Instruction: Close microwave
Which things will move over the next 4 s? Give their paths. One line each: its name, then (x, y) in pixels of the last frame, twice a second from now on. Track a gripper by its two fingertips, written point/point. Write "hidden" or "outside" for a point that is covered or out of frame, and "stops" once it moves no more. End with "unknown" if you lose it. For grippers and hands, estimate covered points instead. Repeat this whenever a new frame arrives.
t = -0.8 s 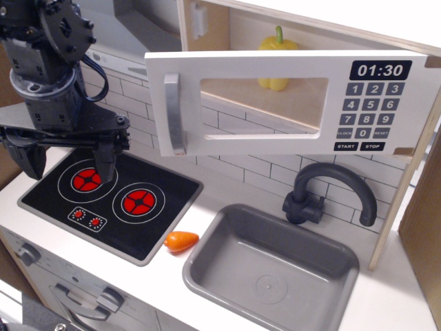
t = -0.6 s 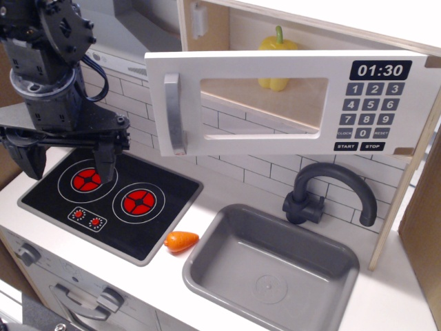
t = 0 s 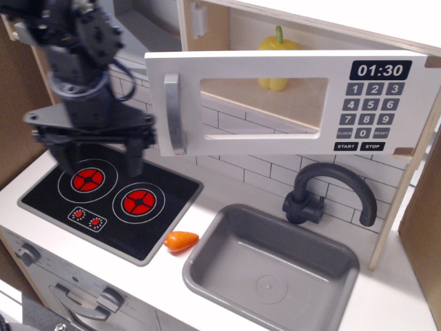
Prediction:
white microwave door: (290, 103) (290, 103) (290, 103) (291, 99) (293, 94) (298, 85) (302, 77) (305, 73) (306, 72)
black robot gripper: (71, 174)/(134, 177) (151, 181)/(216, 179) (201, 177)/(262, 172) (214, 161)/(272, 158) (203, 139)/(258, 138) (214, 124)/(266, 122) (224, 109)/(273, 107) (226, 104)/(275, 101) (219, 110)/(269, 107)

